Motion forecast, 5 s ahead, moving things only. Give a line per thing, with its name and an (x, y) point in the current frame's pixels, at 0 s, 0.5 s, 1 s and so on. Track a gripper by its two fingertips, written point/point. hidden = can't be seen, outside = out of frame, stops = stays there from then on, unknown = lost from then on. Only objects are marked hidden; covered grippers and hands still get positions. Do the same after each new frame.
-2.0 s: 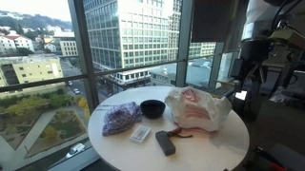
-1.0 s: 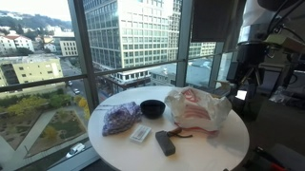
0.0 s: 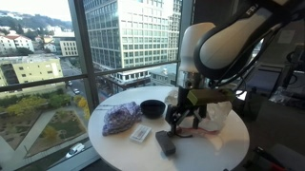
gray rectangular case: (165, 143) (165, 143) (165, 143) (165, 143) (164, 142) (163, 143) (163, 142) (171, 127) (183, 106) (191, 97) (198, 98)
white and red plastic bag: (197, 111) (197, 111) (197, 111) (197, 111) (197, 111) (197, 111) (198, 111) (199, 110) (203, 109) (208, 107) (208, 107)
gripper: (194, 128)/(174, 132) (177, 134)/(157, 139) (180, 139)/(160, 145) (177, 139)/(159, 145) (169, 142)/(153, 147) (169, 142)/(153, 149) (164, 143)/(155, 147) (172, 127)/(164, 131) (190, 105)/(181, 106) (194, 101)/(184, 100) (203, 106)/(193, 105)

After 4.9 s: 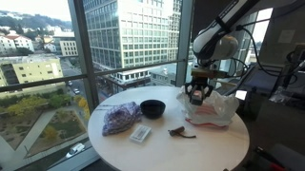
gray rectangular case: (197, 97) (202, 101) hidden hidden hidden hidden hidden hidden hidden hidden hidden
gripper: (201, 103)/(191, 102) (207, 107)/(197, 106) (210, 108)/(201, 107) (206, 107)/(193, 105) (199, 105)/(184, 103) (188, 119)/(171, 118) (192, 131)/(174, 128) (184, 135)/(168, 131) (180, 135)/(166, 129) (181, 134)/(171, 130) (176, 131)/(172, 129)

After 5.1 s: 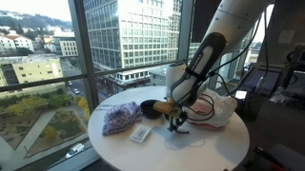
brown sunglasses: (176, 129) (179, 115) (190, 108) (200, 105) (202, 107) (200, 113) hidden hidden hidden hidden hidden
gripper: (176, 129)/(172, 127) (181, 114)/(176, 112) (195, 101)/(190, 100) (202, 103)/(197, 102) (203, 105)/(199, 105) (201, 110)/(197, 111) (202, 113)/(196, 114) (205, 103)/(193, 106) (199, 101)/(187, 104) (185, 105)/(171, 108) (176, 112)/(158, 115)

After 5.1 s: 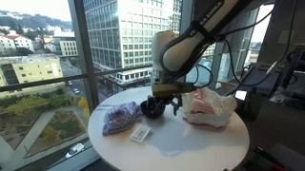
gripper: (174, 114)/(156, 117) (162, 129)/(144, 128) (152, 134)/(135, 131) (152, 135)/(135, 132) (153, 134)/(137, 131) (149, 137)/(133, 134) (147, 138)/(131, 135) (146, 135)/(131, 131) stops

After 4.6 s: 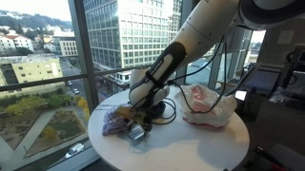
small clear plastic box: (137, 133) (138, 133) (138, 134) (141, 133) (150, 128) (159, 122) (167, 109) (180, 101) (193, 101) (200, 106) (201, 108)
gripper: (145, 136)/(130, 130) (145, 136)/(132, 130) (146, 138)/(135, 132) (147, 138)/(136, 133) (158, 136)/(147, 133) (168, 126)/(157, 124) (174, 112)/(162, 109) (188, 106)/(176, 103) (200, 106)/(189, 103) (207, 111)/(196, 108) (208, 113)/(197, 109)

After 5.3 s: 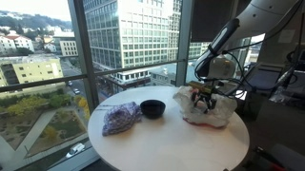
black bowl: (152, 109) (152, 109) (152, 109) (152, 109) (152, 109) (152, 109) (148, 110) (145, 111) (145, 115) (154, 114) (169, 103)
gripper: (206, 114)/(196, 109) (202, 116)/(189, 110) (199, 110)/(186, 106) (191, 100)/(176, 96) (177, 107)/(162, 102) (166, 117)/(154, 111) (163, 120)/(154, 115) (156, 118)/(154, 116) (156, 119)/(156, 119) (168, 115)/(167, 115) (182, 103)/(181, 103)

